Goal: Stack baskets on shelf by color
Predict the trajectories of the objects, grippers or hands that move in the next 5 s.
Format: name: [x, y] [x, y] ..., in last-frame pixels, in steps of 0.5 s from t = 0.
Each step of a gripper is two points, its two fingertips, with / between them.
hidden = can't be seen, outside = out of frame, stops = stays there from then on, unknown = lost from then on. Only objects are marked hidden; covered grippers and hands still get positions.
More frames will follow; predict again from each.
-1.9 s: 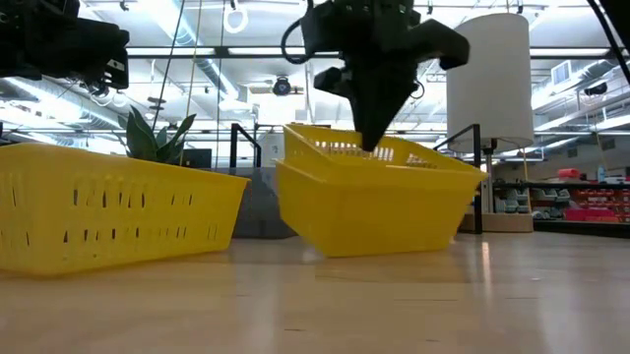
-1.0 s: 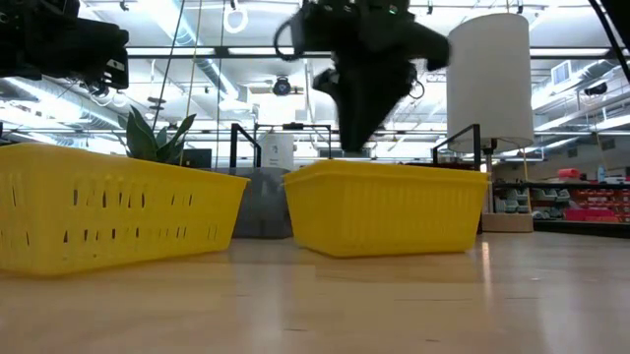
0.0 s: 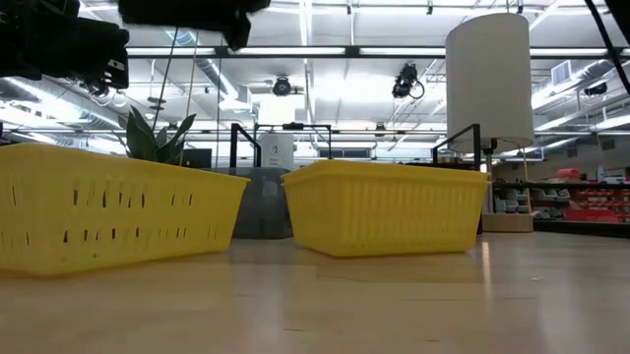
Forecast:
yellow plastic basket: [103, 208] [103, 208] [103, 208] [105, 209] [112, 209] [150, 209] [132, 137] [216, 123] [300, 109] [384, 94] [376, 118]
right gripper: [120, 12]/[126, 23] [135, 49]/[156, 74] [164, 121]/[181, 138] [189, 168]/[202, 183] [209, 177]/[218, 196] [214, 184]/[220, 197] [194, 111]/[201, 120] [269, 90]/[277, 99] [344, 68]/[352, 79] [418, 47]/[428, 58] [414, 75]/[424, 87]

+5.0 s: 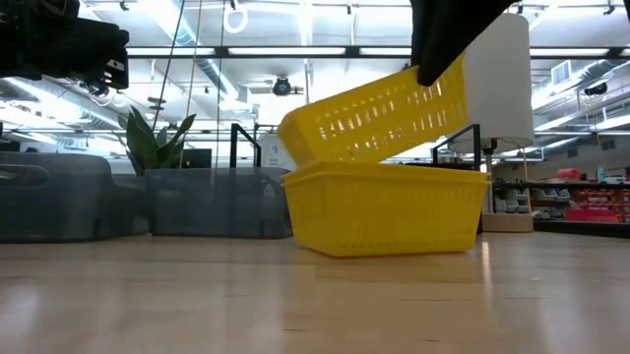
yellow plastic basket: [386, 209] [386, 209] [386, 209] [386, 209] [386, 209] [386, 209] [386, 209] [411, 209] [445, 210] stops
yellow plastic basket: [386, 204] [386, 204] [386, 204] [386, 204] [386, 204] [386, 204] [386, 204] [411, 205] [445, 206] stops
yellow plastic basket: [376, 118] [386, 121] [390, 131] [389, 152] [387, 173] [386, 195] [386, 196] [411, 199] [445, 202] stops
right gripper: [414, 75]/[424, 87] [421, 73]/[433, 85] [424, 85]/[444, 92] [372, 81]/[394, 93] [320, 77]/[344, 93] [268, 74]/[294, 93] [296, 154]/[327, 162] [425, 175]/[430, 185] [403, 122]/[408, 128] [423, 167]/[427, 180] [434, 199]/[437, 207]

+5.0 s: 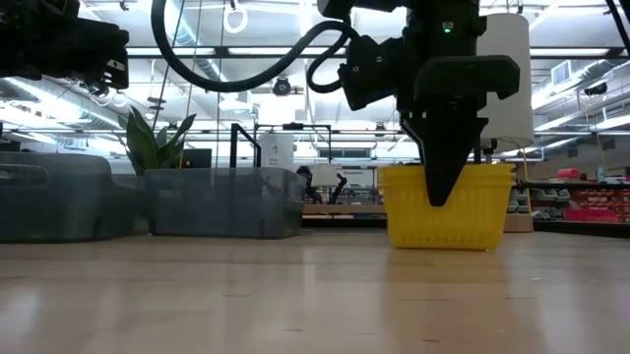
yellow plastic basket: [446, 210] [422, 162] [373, 154] [368, 177] [370, 184] stops
yellow plastic basket: [446, 206] [422, 157] [373, 150] [368, 174] [370, 181] stops
yellow plastic basket: [446, 203] [422, 152] [373, 147] [368, 171] [370, 178] stops
translucent gray bin: [225, 203] [225, 203] [225, 203] [225, 203] [225, 203] [225, 203] [225, 203] [226, 203] [234, 203] [246, 203] [246, 203]
right gripper: [434, 200]/[437, 206] [415, 141]/[417, 147] [368, 141]/[369, 145] [365, 169]/[366, 172] [368, 176]/[369, 179] [370, 174]/[371, 178] [348, 144]/[350, 149] [263, 132]/[273, 137] [304, 171]/[310, 175] [400, 150]/[406, 154] [369, 100]/[375, 107]

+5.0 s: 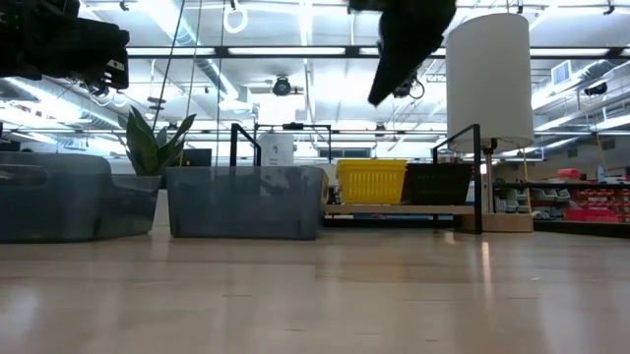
translucent gray bin: [63, 198] [63, 198] [63, 198] [63, 198] [63, 198] [63, 198] [63, 198] [63, 198] [59, 184] [98, 114] [167, 87]
left gripper: [128, 37]/[120, 29] [128, 37]/[120, 29] [129, 20]/[120, 7] outside outside outside [12, 148]/[0, 147] [9, 166]/[0, 168] [11, 149]/[11, 151] [66, 61]/[64, 63] [157, 33]/[153, 35]

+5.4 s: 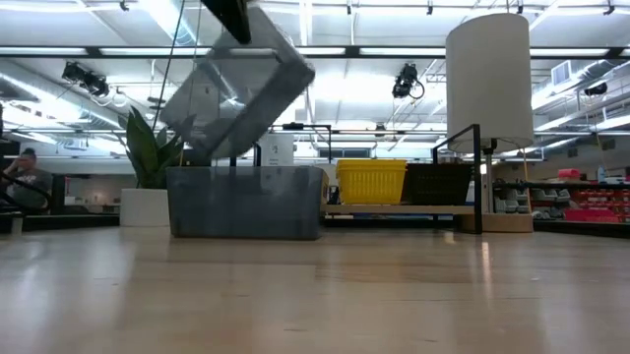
translucent gray bin: [246, 203] [218, 202] [191, 201] [159, 201] [136, 201] [119, 201] stops
translucent gray bin: [237, 87] [213, 116] [188, 146] [156, 148] [134, 148] [119, 174] [119, 183] stops
left gripper: [247, 42]/[243, 44] [231, 78]/[227, 80] [214, 113]/[210, 116] [188, 116]/[183, 119] [170, 119]/[165, 122] [156, 134]/[152, 137] [133, 120]/[152, 128] [34, 31]/[38, 36] outside outside outside

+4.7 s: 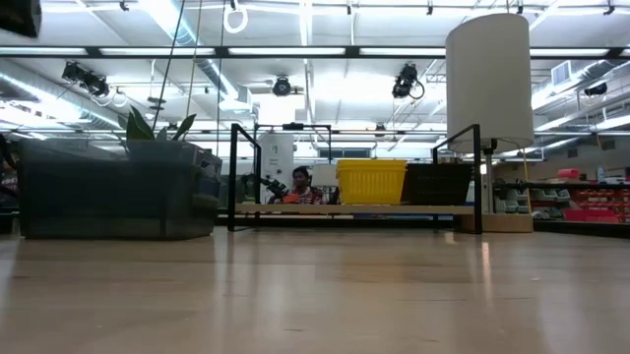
translucent gray bin: [119, 201] [119, 201] [119, 201] [119, 201] [119, 201] [119, 201] [113, 201] [104, 201] [94, 201] [109, 201] [141, 201]
translucent gray bin: [119, 183] [119, 183] [119, 183] [119, 183] [119, 183] [119, 183] [113, 183] [104, 182] [94, 181] [109, 181] [141, 180]
translucent gray bin: hidden hidden [34, 197] [34, 197] [49, 180] [122, 95] [139, 81] [119, 114] [99, 147] [110, 159] [143, 158]
left gripper: outside outside [53, 123]/[8, 103] outside outside outside outside outside [71, 115]/[81, 120] [86, 132]/[91, 138] [112, 161]/[109, 168]

